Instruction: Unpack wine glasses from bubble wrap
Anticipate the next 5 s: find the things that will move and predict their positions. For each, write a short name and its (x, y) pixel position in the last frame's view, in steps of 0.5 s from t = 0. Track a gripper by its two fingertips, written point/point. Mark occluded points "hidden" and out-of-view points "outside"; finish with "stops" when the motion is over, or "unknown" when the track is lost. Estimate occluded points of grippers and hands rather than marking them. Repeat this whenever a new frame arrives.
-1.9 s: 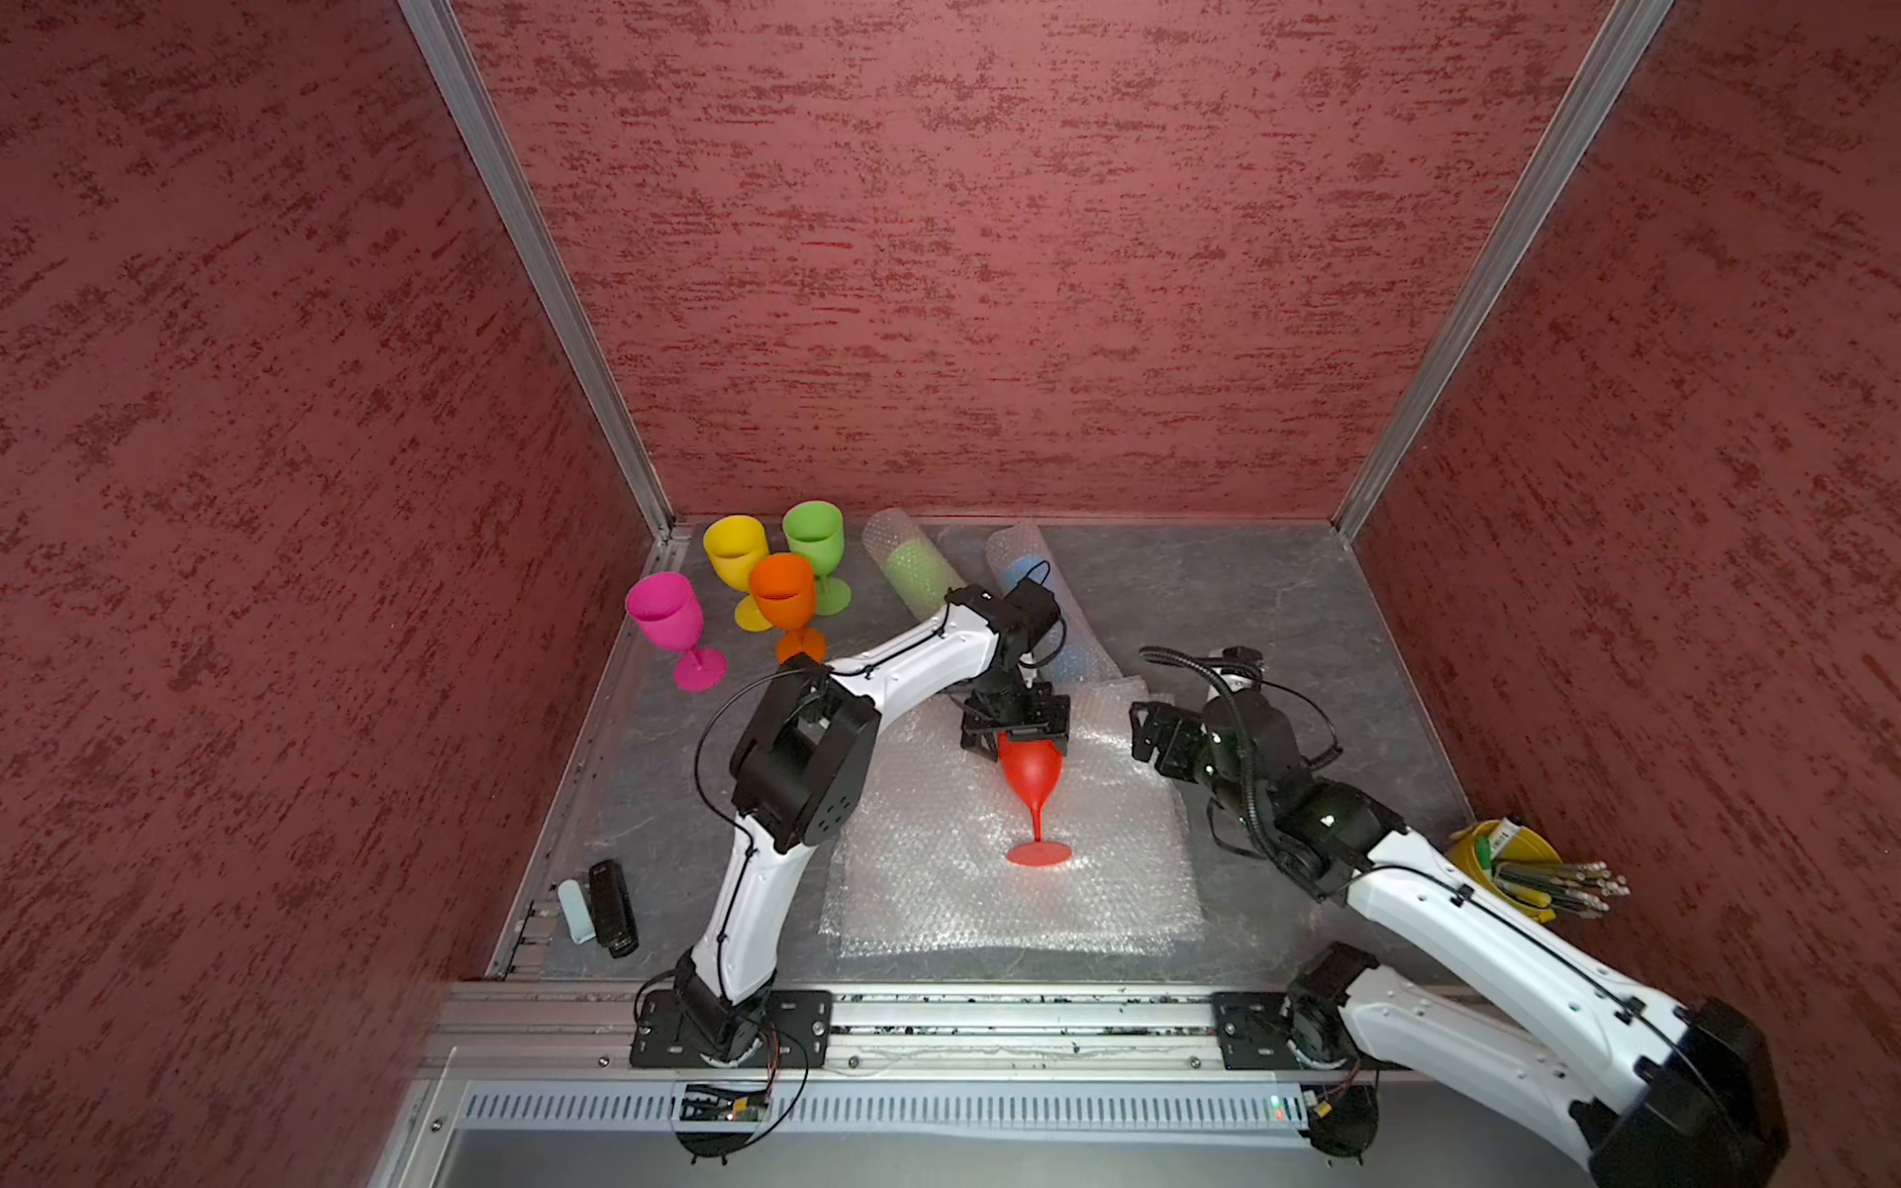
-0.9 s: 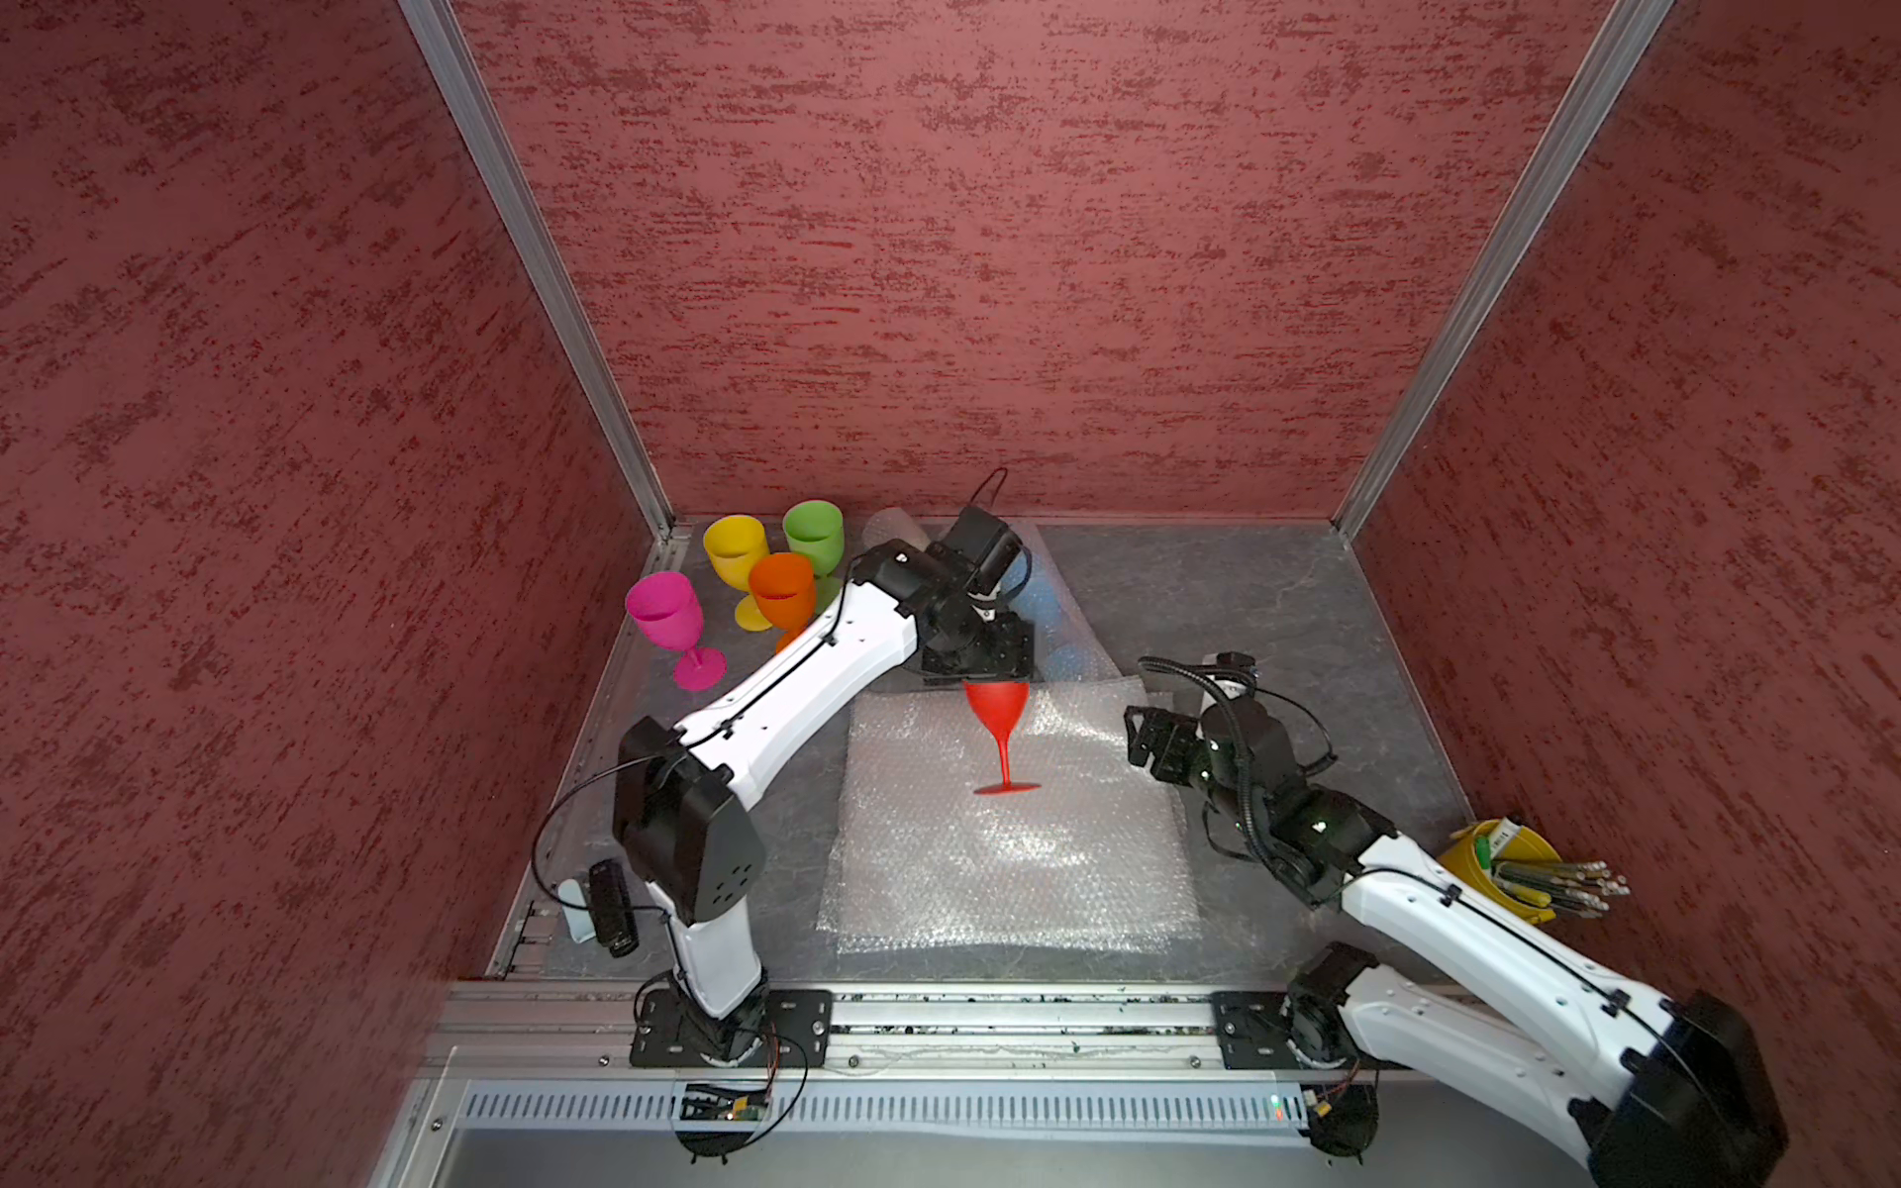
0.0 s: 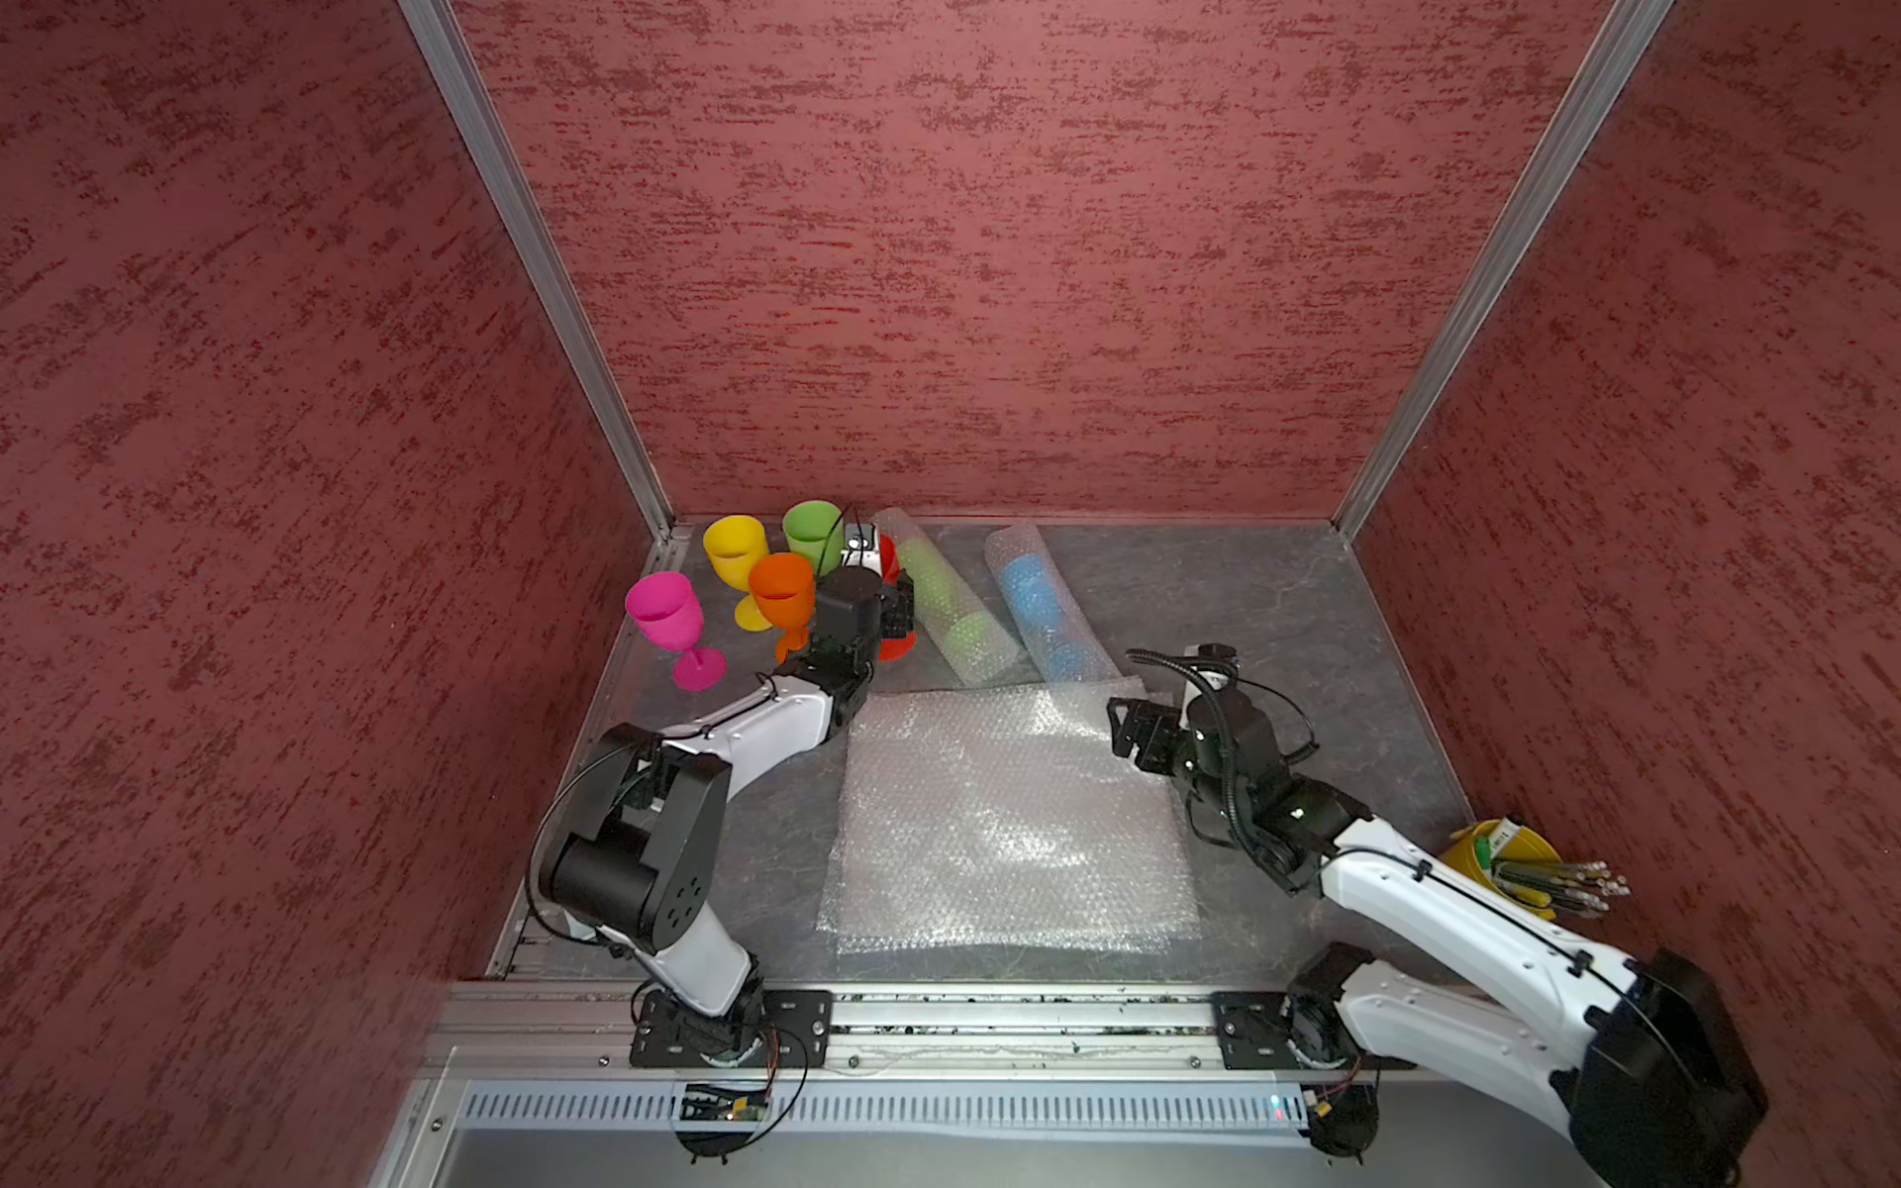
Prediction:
green wine glass: (942, 597) (942, 597) (942, 597) (942, 597) (942, 597) (942, 597) (942, 597) (943, 597) (951, 592) (1000, 512) (1011, 578)
bubble wrap sheet: (942, 597) (942, 597) (942, 597) (942, 597) (942, 597) (942, 597) (942, 597) (943, 597) (951, 592) (998, 512) (1009, 579)
robot's left gripper: (849, 570)/(901, 572) (828, 572)/(878, 571) (824, 559)/(882, 558) (821, 565)/(883, 565) (806, 537)/(874, 533) (807, 485)/(891, 478) (773, 640)/(857, 643) (773, 678)/(858, 681) (760, 679)/(847, 680) (766, 680)/(852, 682) (804, 687)/(885, 696)
robot's right gripper: (1112, 702)/(1171, 714) (1111, 706)/(1171, 717) (1112, 707)/(1173, 718) (1115, 705)/(1176, 716) (1120, 705)/(1182, 715) (1101, 687)/(1163, 690) (970, 628)/(1025, 610) (914, 590)/(965, 570) (925, 591)/(960, 578) (966, 503)/(1007, 496) (1062, 665)/(1103, 672)

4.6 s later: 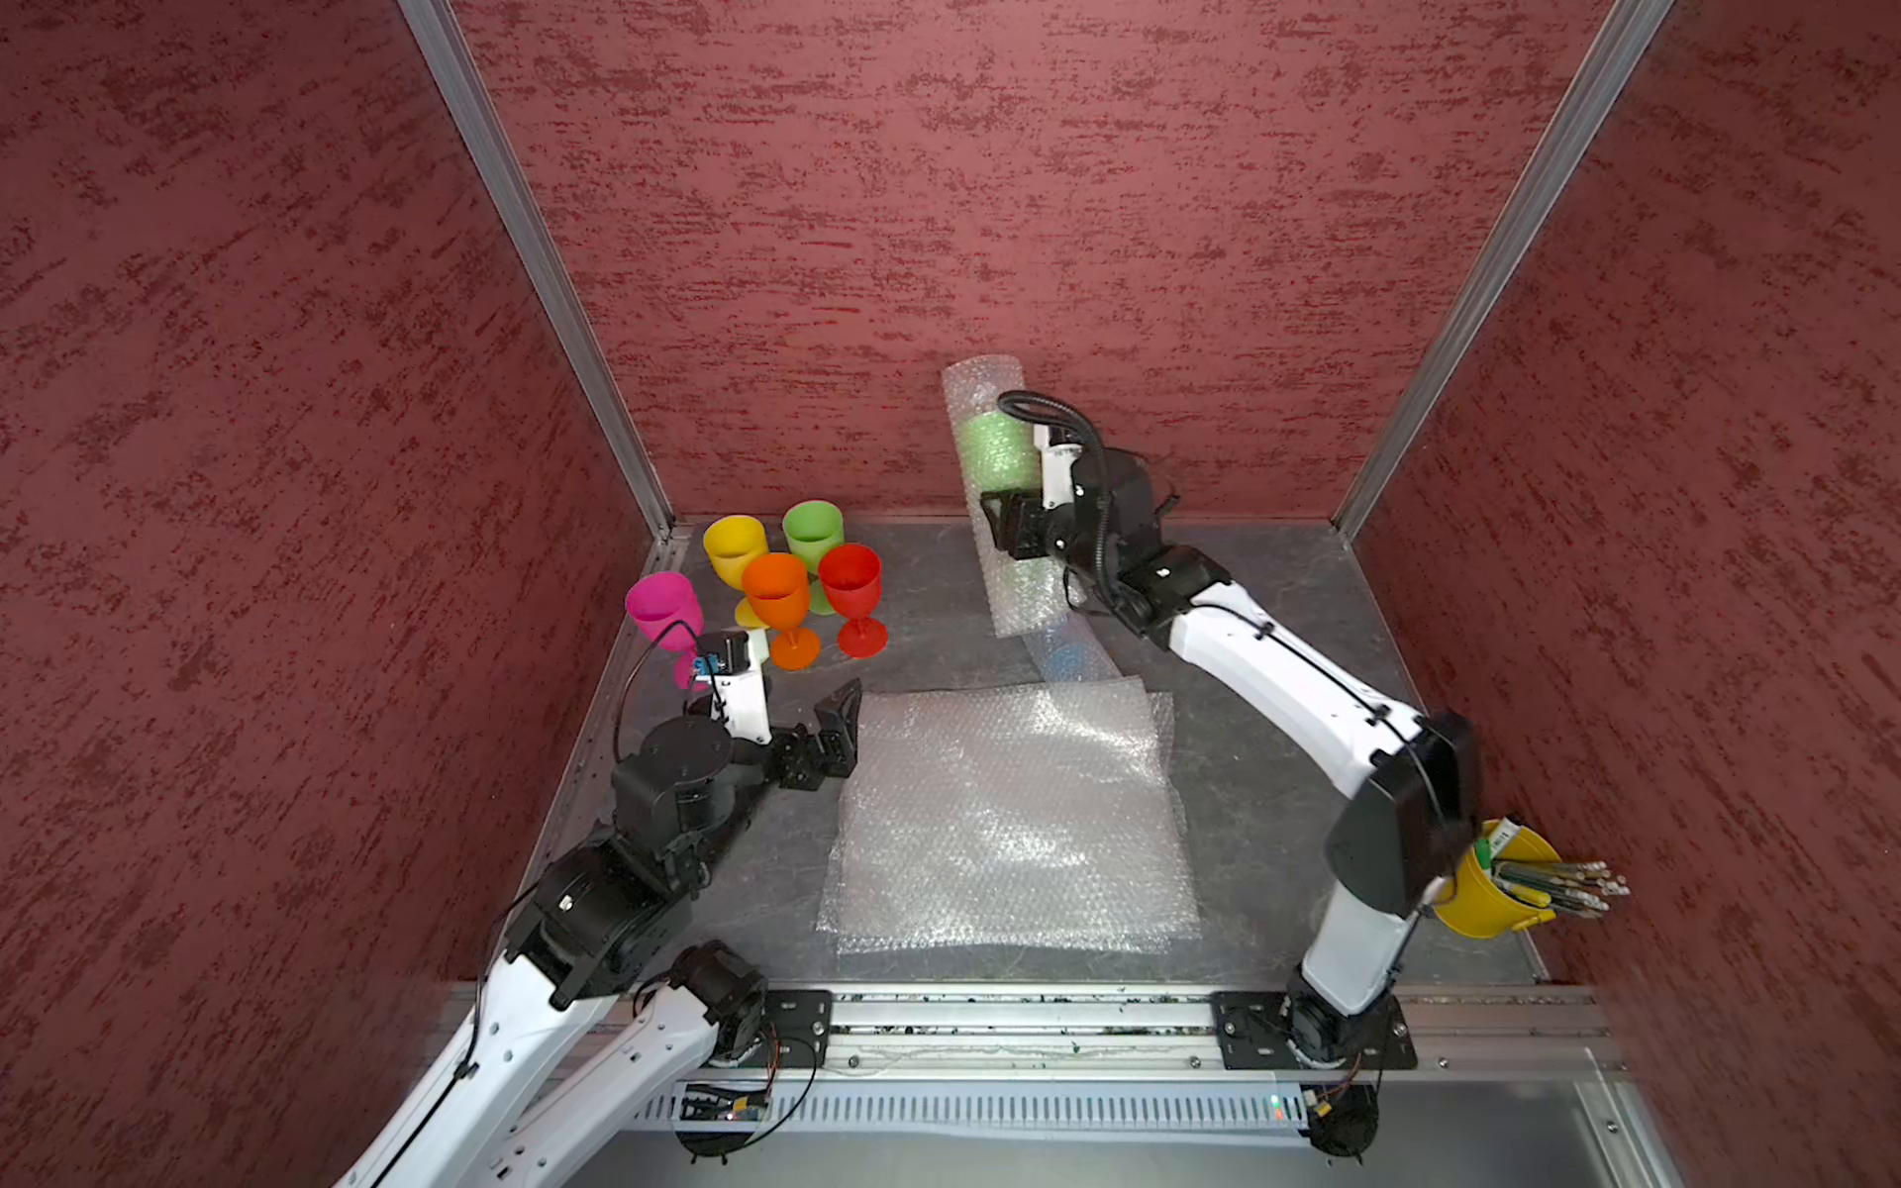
green wine glass: (1010, 496) (1011, 599) (1012, 702) (1014, 784) (1019, 786) (1021, 786) (1020, 783) stops
bubble wrap sheet: (1007, 496) (1009, 600) (1011, 704) (1014, 787) (1021, 787) (1025, 787) (1026, 786) (1034, 784) (1032, 777) (1031, 775) (1046, 780)
robot's left gripper: (776, 679)/(862, 685) (806, 687)/(887, 696) (807, 688)/(887, 695) (836, 697)/(913, 699) (906, 761)/(971, 755) (960, 779)/(1017, 774) (992, 783)/(1021, 780) (1016, 773)/(1018, 773) (1010, 766)/(1011, 766) (979, 769)/(980, 769) (989, 776)/(990, 776)
robot's right gripper: (988, 496)/(1030, 493) (1072, 707)/(1111, 716) (1042, 773)/(1102, 785) (1025, 741)/(1069, 739) (1032, 776)/(1060, 771) (1041, 767)/(1049, 765) (1033, 766)/(1052, 761) (1041, 747)/(1061, 741) (1061, 726)/(1062, 726) (1090, 717)/(1091, 717) (1123, 744)/(1125, 744)

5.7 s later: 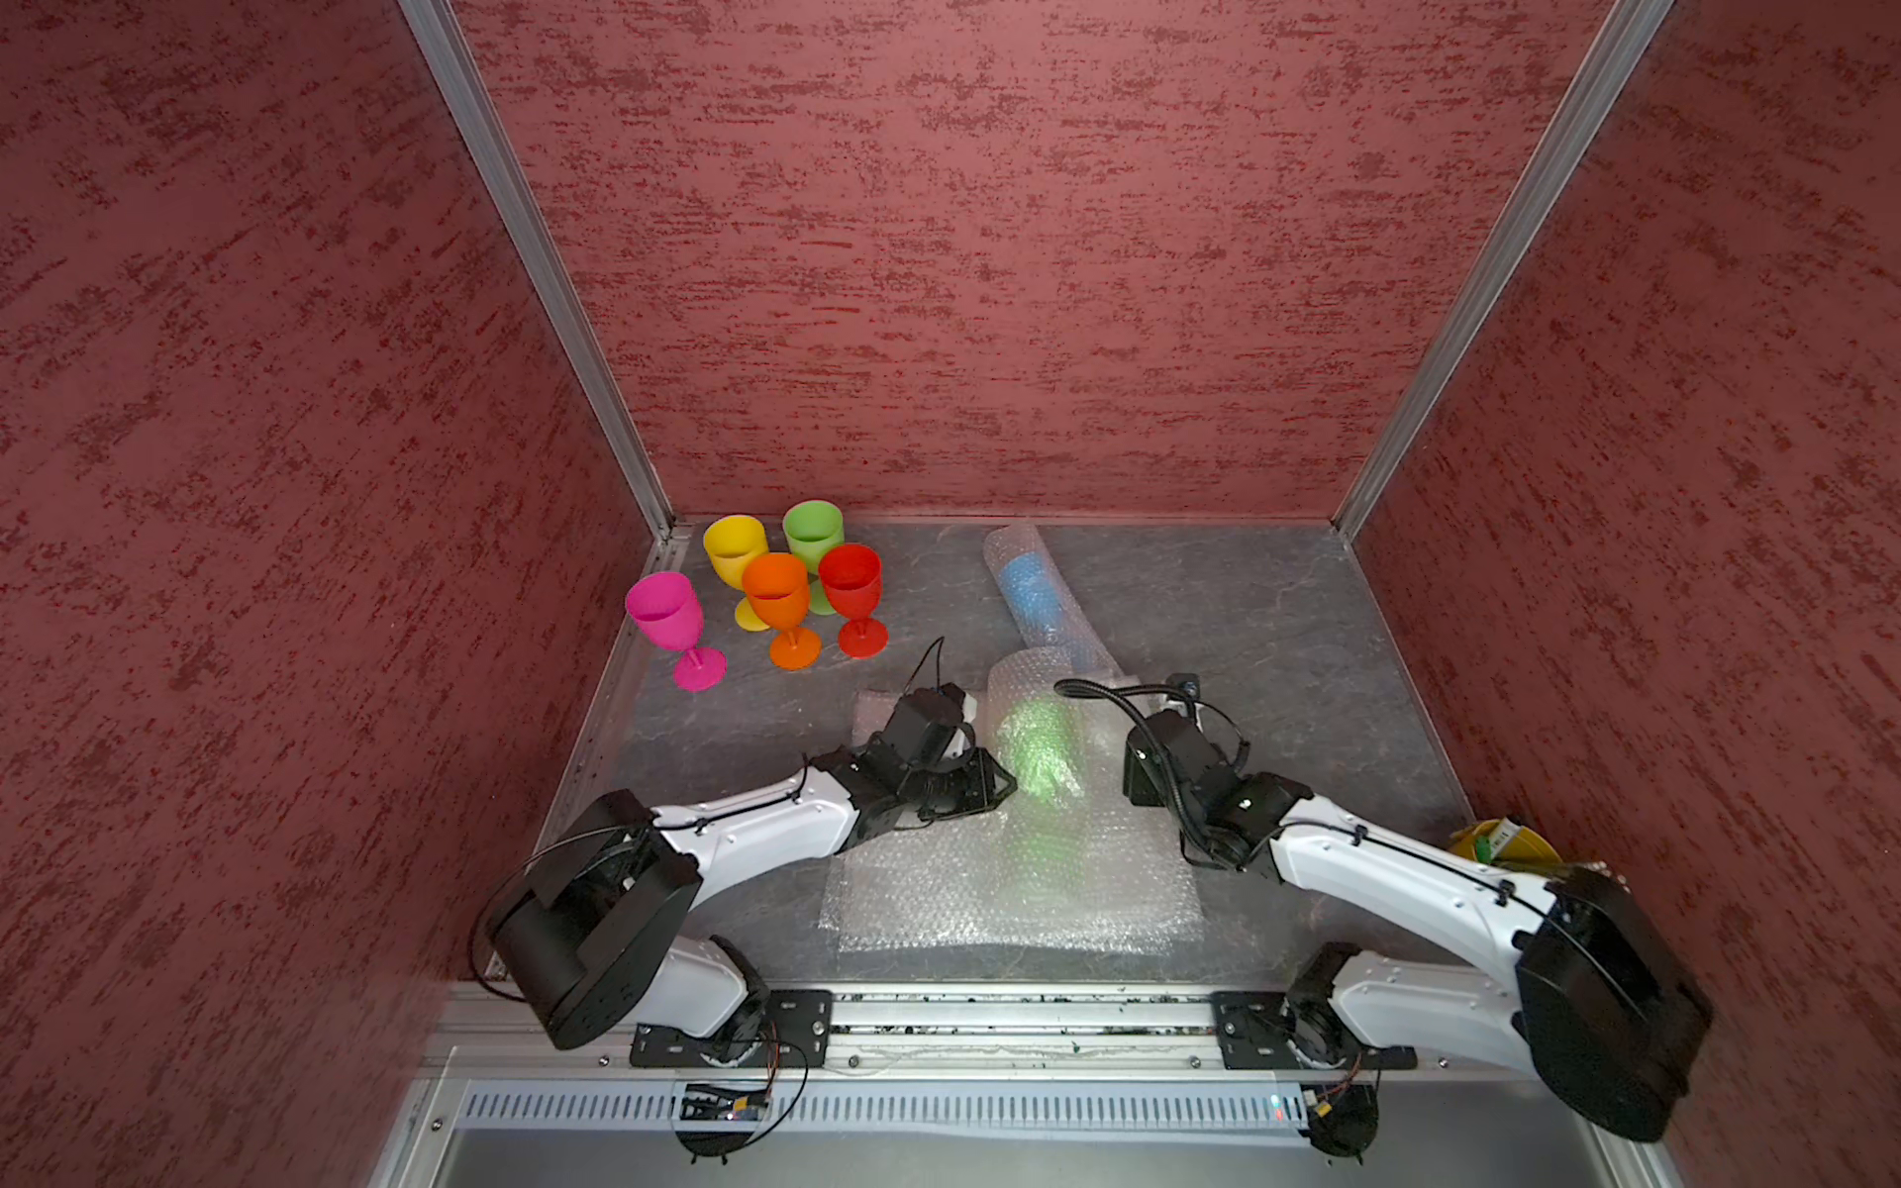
green wine glass: (1043, 781) (1041, 781) (1032, 785) (983, 782) (1016, 781) (1029, 785) (1031, 785) (1033, 781) (1029, 778) (1013, 731) (977, 606)
bubble wrap sheet: (1069, 787) (1066, 787) (1061, 789) (1015, 807) stops
robot's left gripper: (999, 789)/(1015, 785) (978, 777)/(1014, 764) (897, 728)/(937, 713) (856, 718)/(896, 701) (906, 771)/(955, 755) (976, 753)/(1032, 737) (998, 760)/(1058, 752) (1004, 757)/(1062, 743) (1005, 755)/(1056, 743) (986, 701)/(1041, 694) (944, 579)/(998, 588)
robot's right gripper: (1129, 750)/(1179, 751) (1143, 683)/(1171, 686) (1073, 765)/(1090, 764) (1003, 730)/(1017, 727) (1039, 757)/(1090, 757) (1097, 720)/(1154, 729) (1132, 711)/(1191, 722) (1145, 707)/(1203, 716) (1143, 717)/(1200, 726) (1143, 714)/(1200, 721) (1126, 689)/(1183, 694)

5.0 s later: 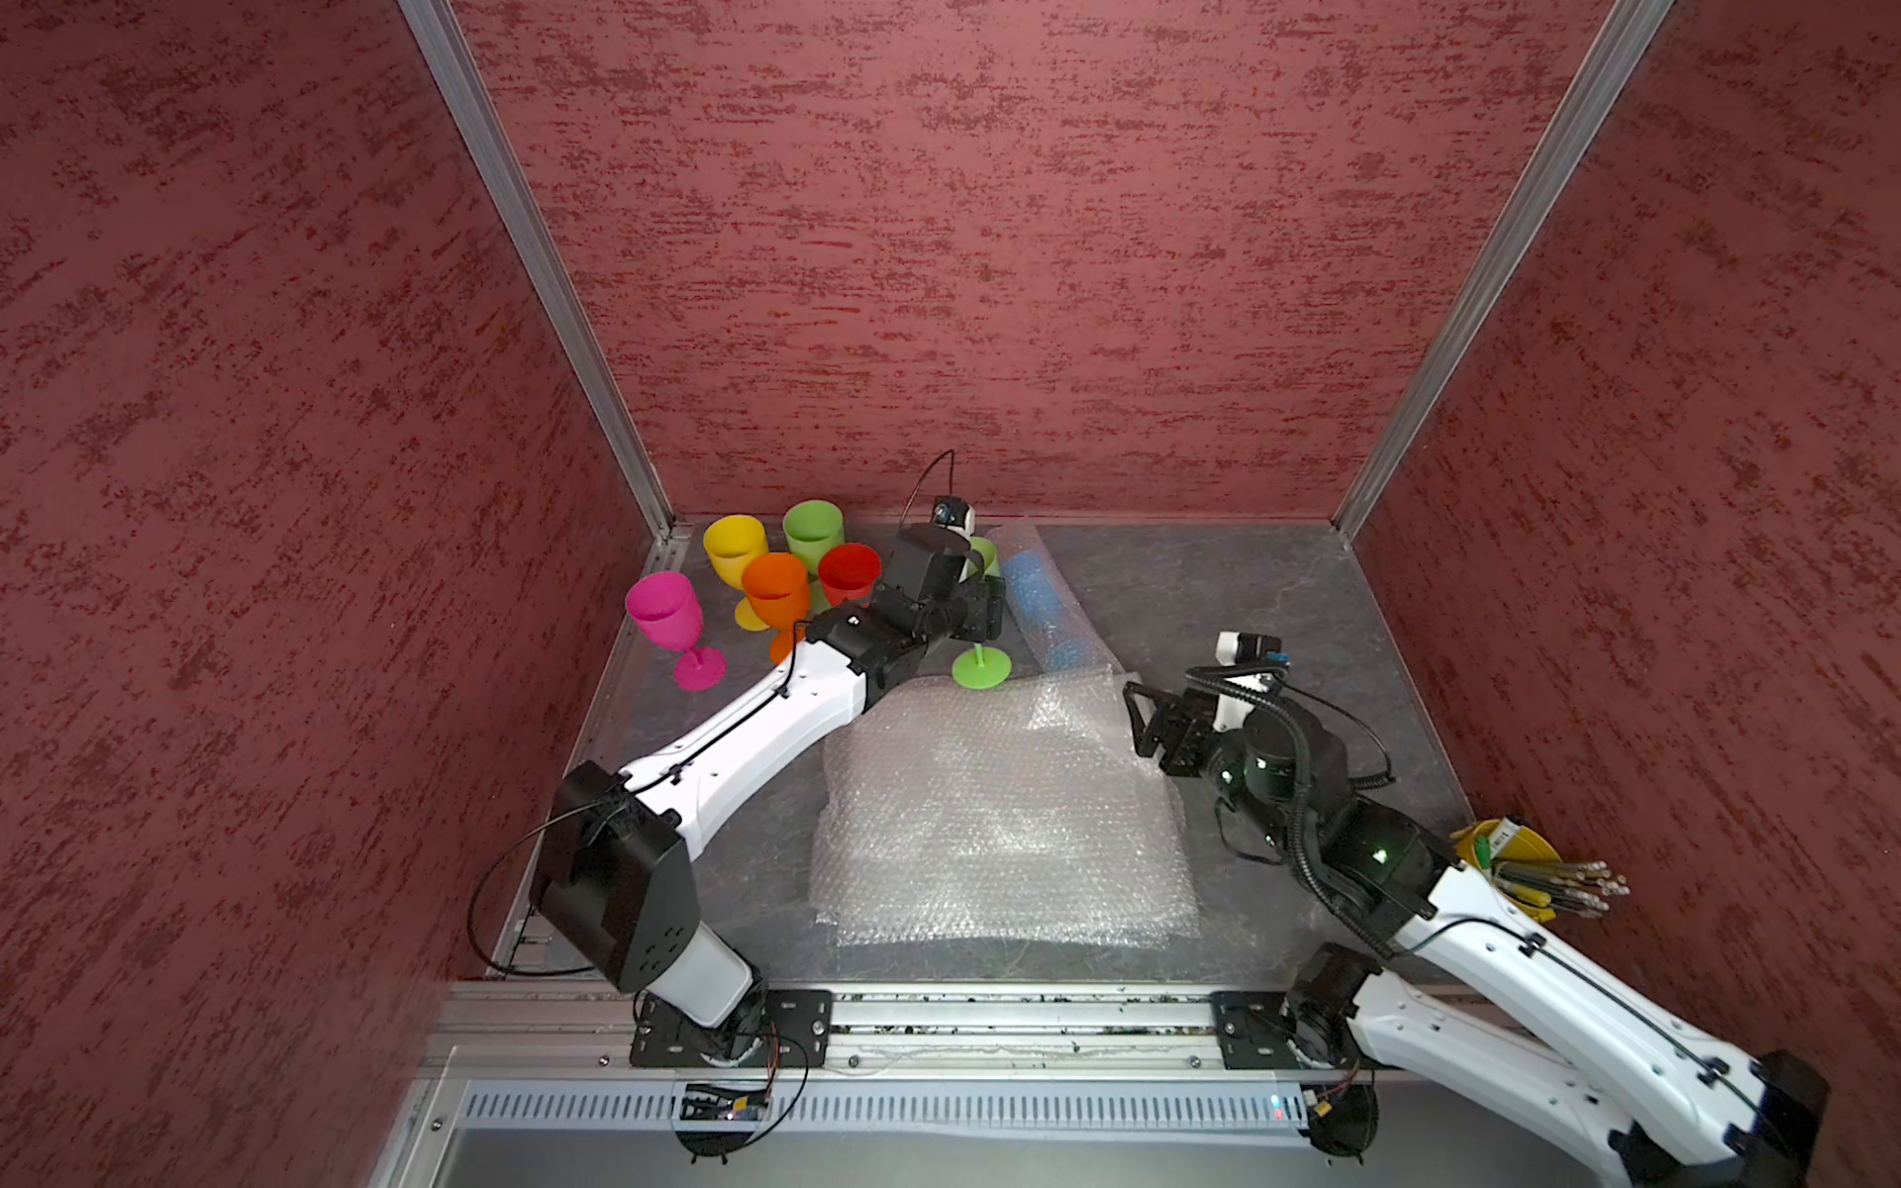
green wine glass: (977, 606) (959, 567) (949, 562) (939, 564) (939, 564) hidden (939, 564) stops
blue wine glass: (1046, 609) (1046, 609) (1046, 609) (1046, 609) (1046, 609) (1046, 609) (1048, 607) (1061, 595) (1114, 522) (1071, 645) (1048, 750)
bubble wrap sheet: (1049, 609) (1049, 609) (1049, 609) (1049, 609) (1049, 609) (1049, 609) (1051, 607) (1064, 595) (1116, 524) (1079, 650) (1055, 753)
robot's left gripper: (944, 579)/(998, 588) (930, 542)/(979, 551) (921, 530)/(968, 537) (909, 546)/(972, 556) (904, 494)/(974, 502) (905, 501)/(996, 510) (842, 686)/(927, 698) stops
robot's right gripper: (1126, 689)/(1183, 694) (1115, 685)/(1172, 689) (1108, 696)/(1165, 700) (1106, 698)/(1164, 702) (1109, 691)/(1168, 694) (1072, 612)/(1145, 610) (1027, 597)/(1084, 580) (1049, 599)/(1087, 587) (1084, 474)/(1134, 471) (1026, 672)/(1069, 678) (1020, 760)/(1069, 770)

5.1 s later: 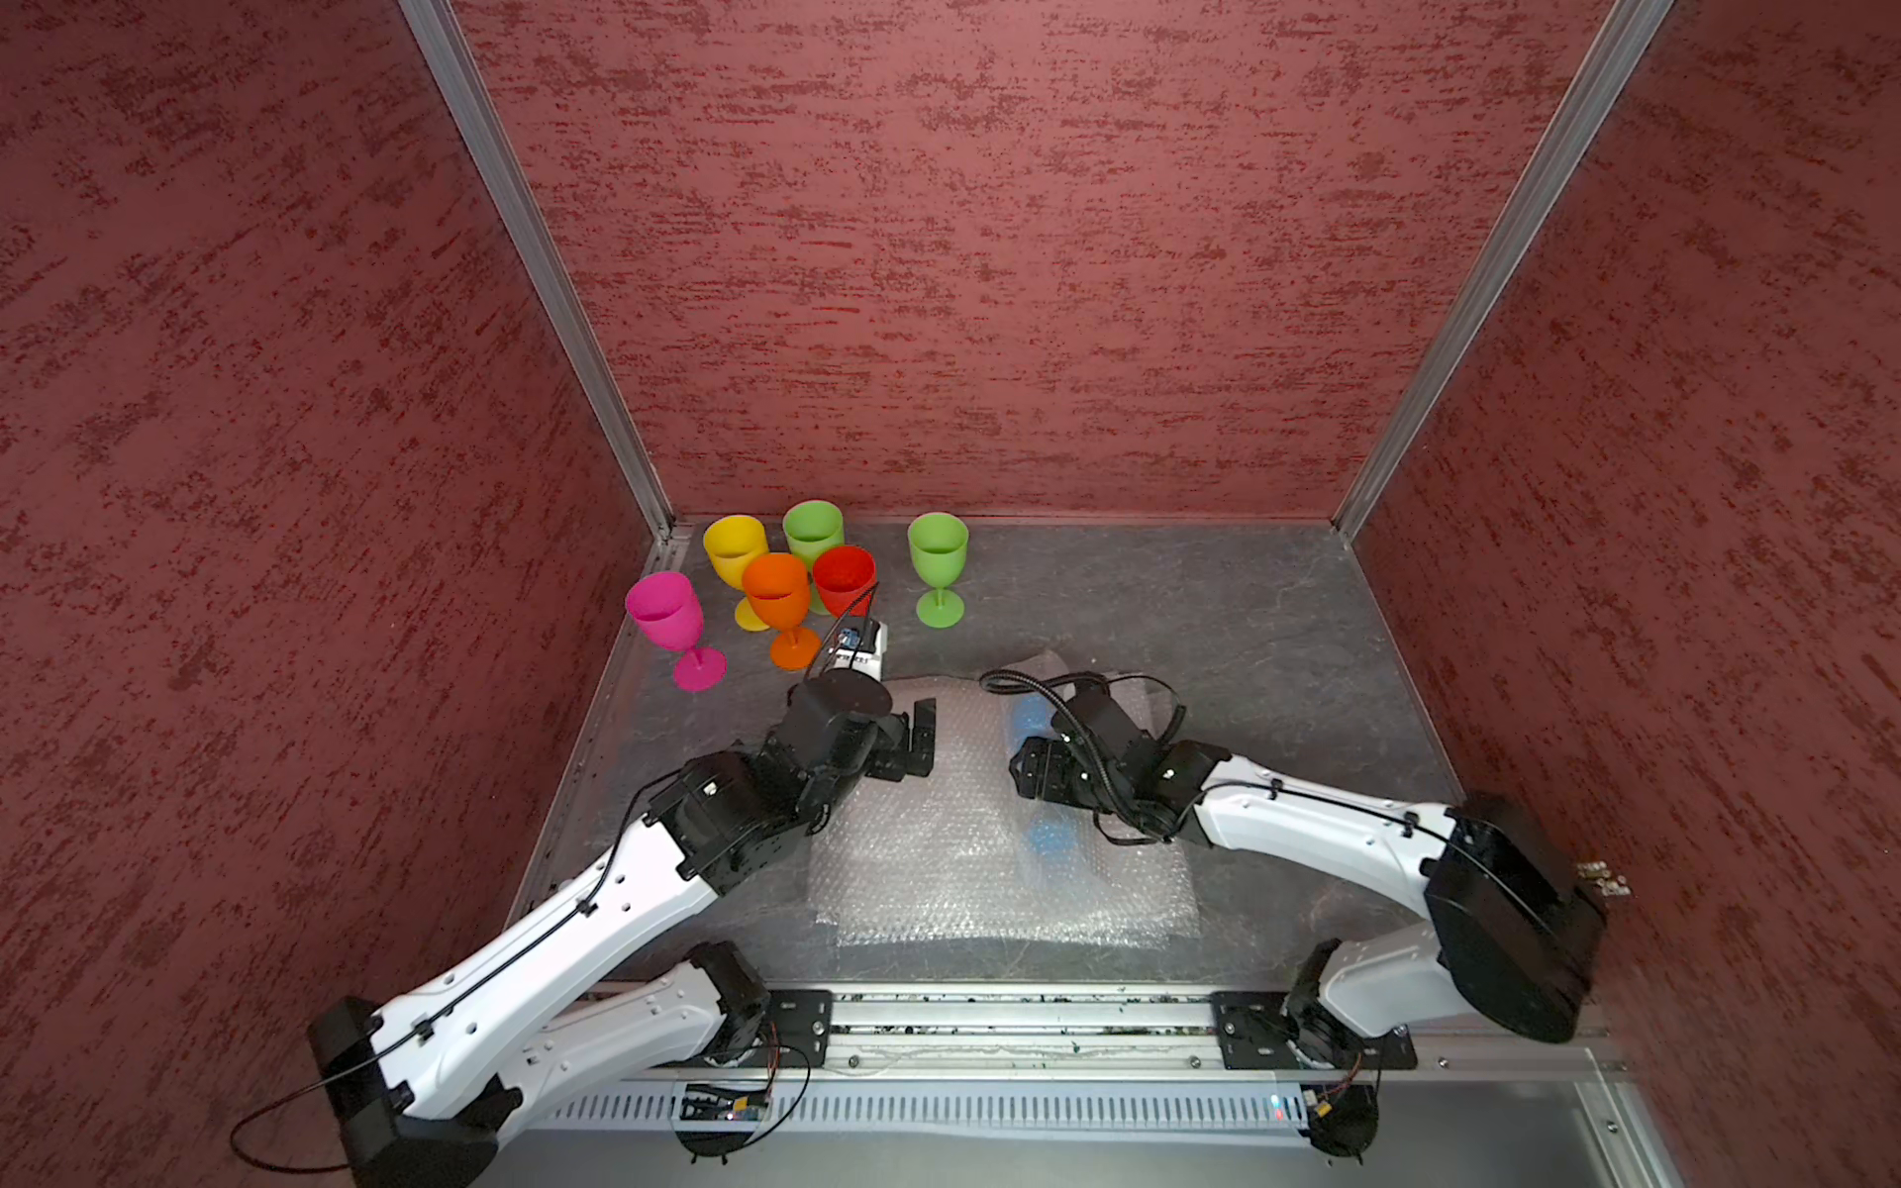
robot's left gripper: (847, 691)/(932, 705) (852, 694)/(937, 709) (900, 720)/(979, 734) (986, 776)/(1045, 779) (935, 751)/(991, 741) (977, 795)/(1030, 792) (1019, 797)/(1040, 795) (1041, 792)/(1043, 792) (1050, 781)/(1051, 781) (1049, 773)/(1051, 773) (1040, 762)/(1041, 762)
robot's right gripper: (1012, 765)/(1068, 774) (1033, 754)/(1089, 757) (1069, 756)/(1089, 754) (1069, 748)/(1083, 747) (1038, 784)/(1074, 776) (1060, 775)/(1063, 774) (1062, 785)/(1081, 782) (1050, 774)/(1101, 764) (1080, 777)/(1099, 772) (1103, 752)/(1105, 752) (1112, 749)/(1113, 749)

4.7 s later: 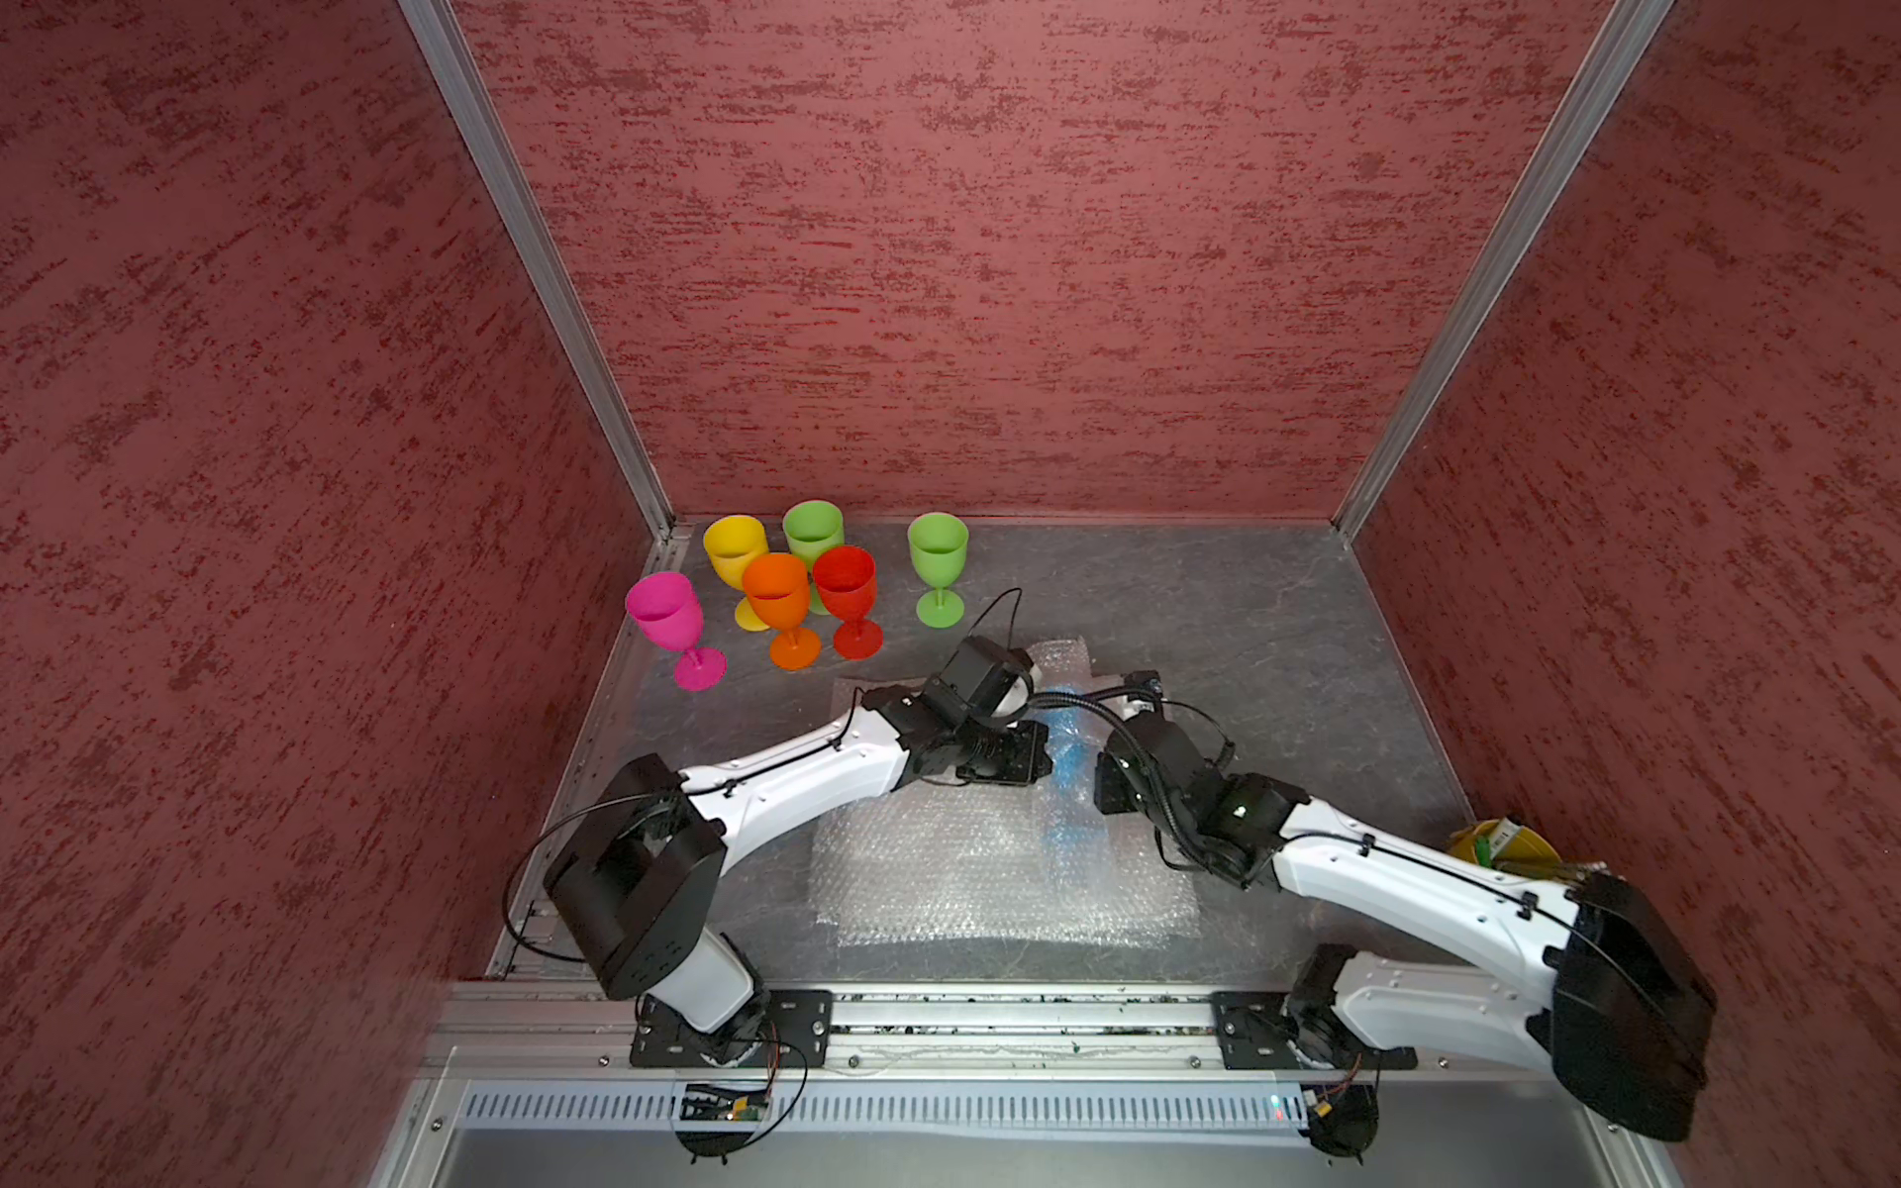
bubble wrap sheet: (1075, 772) (1075, 773) (1075, 774) (1075, 775) (1071, 782) (1067, 788) (1057, 794) (1028, 799) (1013, 801) stops
robot's left gripper: (1046, 768)/(1047, 768) (1028, 760)/(1029, 760) (1014, 764)/(1015, 764) (1010, 777)/(1012, 777) (995, 785)/(1016, 784) (995, 791)/(1020, 785) (891, 723)/(935, 713) (846, 705)/(895, 695) (858, 676)/(919, 659) (977, 714)/(1050, 711) (984, 729)/(1054, 726)
robot's right gripper: (1109, 751)/(1111, 751) (1127, 744)/(1128, 744) (1145, 758)/(1146, 758) (1144, 769)/(1148, 770) (1132, 764)/(1179, 770) (1122, 729)/(1141, 730) (1064, 757)/(1077, 756) (924, 746)/(947, 742) (933, 687)/(981, 682) (1124, 690)/(1191, 700) (1117, 742)/(1181, 748)

